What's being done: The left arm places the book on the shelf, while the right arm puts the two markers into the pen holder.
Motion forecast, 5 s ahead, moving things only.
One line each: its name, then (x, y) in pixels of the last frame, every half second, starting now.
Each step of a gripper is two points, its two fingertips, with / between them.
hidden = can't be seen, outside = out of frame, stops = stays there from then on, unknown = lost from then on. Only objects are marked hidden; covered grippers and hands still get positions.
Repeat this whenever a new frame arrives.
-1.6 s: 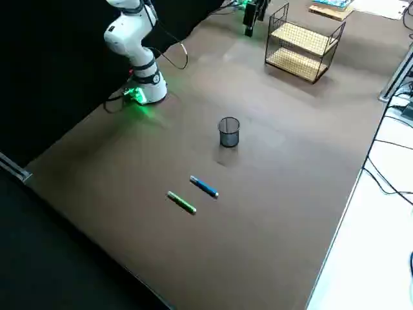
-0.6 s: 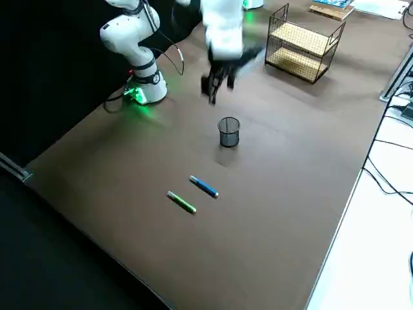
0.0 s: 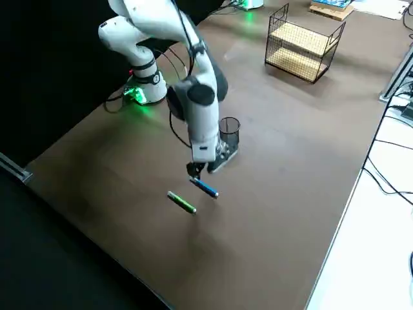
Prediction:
blue marker: (204, 187) (204, 187) (204, 187) (207, 182) (218, 166) (229, 151) hidden hidden (237, 116) hidden hidden
book with blue cover: (332, 1) (332, 1) (332, 1) (333, 1) (334, 0) (336, 0) hidden hidden hidden hidden (316, 2)
robot's left gripper: outside outside/(335, 0) outside/(337, 0) outside/(338, 0) outside outside outside outside outside outside outside
robot's right gripper: (199, 177)/(213, 165) (200, 189)/(212, 177) (198, 192)/(207, 182) (206, 192)/(213, 183) (210, 190)/(212, 187) (229, 171)/(231, 168) (246, 118)/(246, 113) (244, 109)/(241, 105) (243, 114)/(241, 111) (246, 119)/(237, 108) (250, 128)/(243, 113)

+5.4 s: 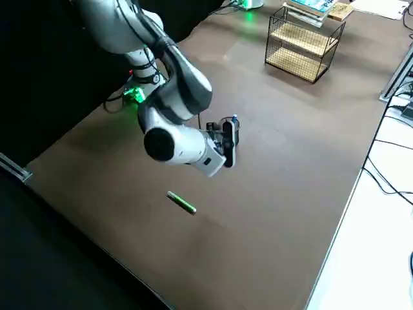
green marker: (182, 202) hidden hidden hidden hidden hidden (208, 168) (219, 151) (230, 133) (237, 122) hidden
book with blue cover: (312, 3) (312, 5) (312, 7) (309, 17) (308, 22) (308, 27) (308, 30) stops
robot's left gripper: outside outside outside (323, 8)/(322, 12) (319, 15)/(318, 19) (324, 8)/(320, 25) (326, 8)/(321, 26) (319, 14)/(315, 31) (326, 18)/(323, 33) (335, 7)/(333, 21) (338, 2)/(335, 12)
robot's right gripper: (226, 152)/(225, 136) (187, 180)/(193, 165) (183, 204)/(193, 191) (181, 209)/(188, 199) (181, 209)/(188, 201) (190, 203)/(192, 200) (216, 164)/(218, 160) (236, 115)/(236, 110) (241, 114)/(239, 111) (243, 120)/(240, 117) (243, 128)/(233, 117)

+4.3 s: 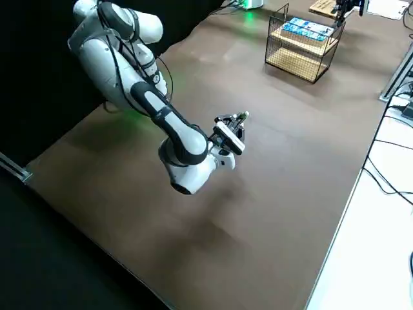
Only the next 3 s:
green marker: (237, 122) hidden hidden hidden hidden (228, 134) (228, 134)
robot's left gripper: (334, 13)/(332, 28) (337, 2)/(335, 13) outside/(342, 2) outside outside outside outside
robot's right gripper: (243, 118)/(240, 115) (242, 126)/(236, 119) (243, 126)/(230, 110) (241, 115)/(237, 92) (244, 91)/(251, 68) (239, 84)/(249, 63) (241, 65)/(252, 48)

